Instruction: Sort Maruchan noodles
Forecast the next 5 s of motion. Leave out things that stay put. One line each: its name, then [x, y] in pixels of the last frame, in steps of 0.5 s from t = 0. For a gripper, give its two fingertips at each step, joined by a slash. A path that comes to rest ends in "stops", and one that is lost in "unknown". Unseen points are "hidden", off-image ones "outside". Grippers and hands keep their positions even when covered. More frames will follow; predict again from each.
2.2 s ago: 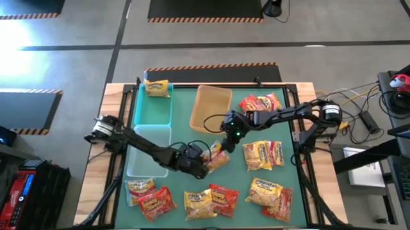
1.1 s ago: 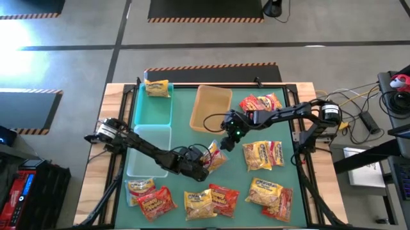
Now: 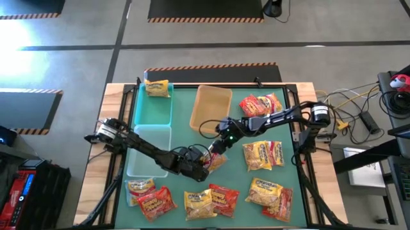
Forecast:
pink and yellow noodle packet: [214, 158] [214, 158] [213, 159] [213, 160] [211, 158] [211, 149] [211, 126] [213, 96] stops
robot's left gripper: [199, 164]/[200, 165] [200, 164]/[201, 165] [201, 162]/[203, 164] [199, 160]/[201, 162] [194, 160]/[197, 162] [192, 160]/[195, 162] [193, 160]/[195, 162] [192, 156]/[195, 158] [191, 155]/[194, 157] stops
robot's right gripper: [211, 152]/[216, 148] [212, 154]/[214, 152] [213, 154]/[214, 153] [214, 154]/[214, 154] [214, 151]/[214, 151] [214, 145]/[214, 145] [215, 120]/[215, 120] [215, 95]/[215, 95] [213, 92]/[213, 92] [216, 93]/[216, 93] [215, 89]/[217, 86]

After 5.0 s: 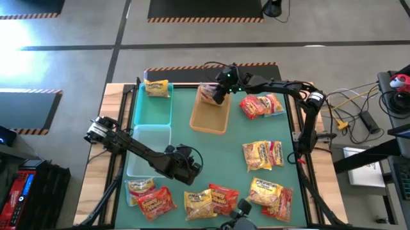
red noodle packet: [222, 200] [222, 200] [222, 200] [222, 200] [222, 200] [222, 200] [218, 196] [215, 182] [216, 176] stops
robot's left gripper: [190, 155]/[192, 156] [189, 158]/[192, 160] [192, 165]/[195, 168] [196, 184]/[197, 188] [201, 187]/[202, 191] [205, 195]/[206, 199] [208, 199]/[209, 202] [208, 191]/[210, 194] [210, 178]/[211, 181] [209, 181]/[211, 184] [208, 180]/[212, 185]
robot's right gripper: [214, 89]/[216, 86] [222, 90]/[224, 87] [224, 122]/[225, 119] [222, 163]/[223, 160] [225, 197]/[225, 194] [224, 206]/[225, 202] [223, 199]/[224, 195] [219, 178]/[220, 174] [224, 170]/[225, 167] [228, 178]/[229, 174] [231, 178]/[232, 175]

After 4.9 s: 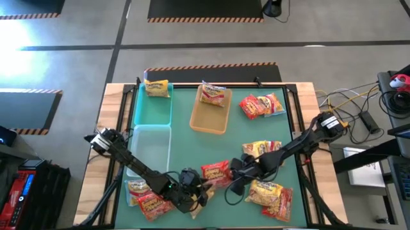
red noodle packet: [217, 174] [218, 174] [218, 174] [219, 174] [219, 176] [213, 169] [195, 156] [173, 142] [152, 127] stops
robot's left gripper: [208, 180]/[212, 184] [204, 179]/[210, 184] [204, 174]/[211, 177] [211, 175]/[218, 177] [214, 177]/[216, 178] [211, 172]/[212, 173] [181, 148]/[183, 149] [152, 133]/[153, 134] [147, 130]/[148, 131] stops

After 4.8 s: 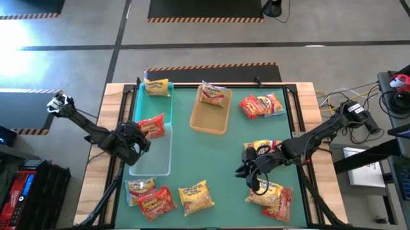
red noodle packet: [152, 127] [154, 130] [156, 132] [155, 135] stops
yellow noodle packet: [196, 198] [196, 198] [196, 198] [196, 198] [196, 198] [196, 198] [196, 198] [196, 198] [197, 197] [204, 185] [207, 181]
robot's left gripper: [146, 131]/[148, 132] [146, 131]/[148, 133] [144, 132]/[147, 134] [142, 128]/[148, 131] [145, 125]/[151, 126] [181, 147]/[185, 150] [182, 187]/[187, 189] [189, 201]/[193, 203] [192, 203]/[196, 205] [200, 189]/[203, 190] [205, 190]/[208, 192]
robot's right gripper: [236, 176]/[236, 172] [236, 176]/[236, 172] [236, 176]/[236, 172] [236, 176]/[236, 172] [235, 173]/[235, 169] [235, 173]/[235, 169] [234, 174]/[235, 172] [231, 167]/[232, 164] [230, 169]/[231, 167] [227, 180]/[228, 177] [225, 179]/[226, 176]

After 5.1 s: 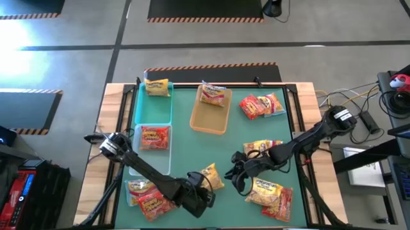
robot's left gripper: [204, 190]/[208, 192] [201, 195]/[205, 196] [200, 194]/[204, 195] [201, 190]/[204, 192] [201, 190]/[204, 191] [201, 190]/[204, 191] [201, 190]/[204, 191] [204, 195]/[207, 197] [194, 185]/[200, 190] [196, 182]/[201, 190] [199, 183]/[204, 190]
robot's right gripper: [225, 177]/[225, 175] [221, 170]/[222, 168] [219, 175]/[220, 169] [214, 181]/[215, 175] [212, 182]/[214, 175] [210, 181]/[212, 174] [208, 183]/[210, 176] [209, 182]/[209, 179] [211, 185]/[211, 182] [213, 187]/[212, 184] [215, 187]/[214, 183]

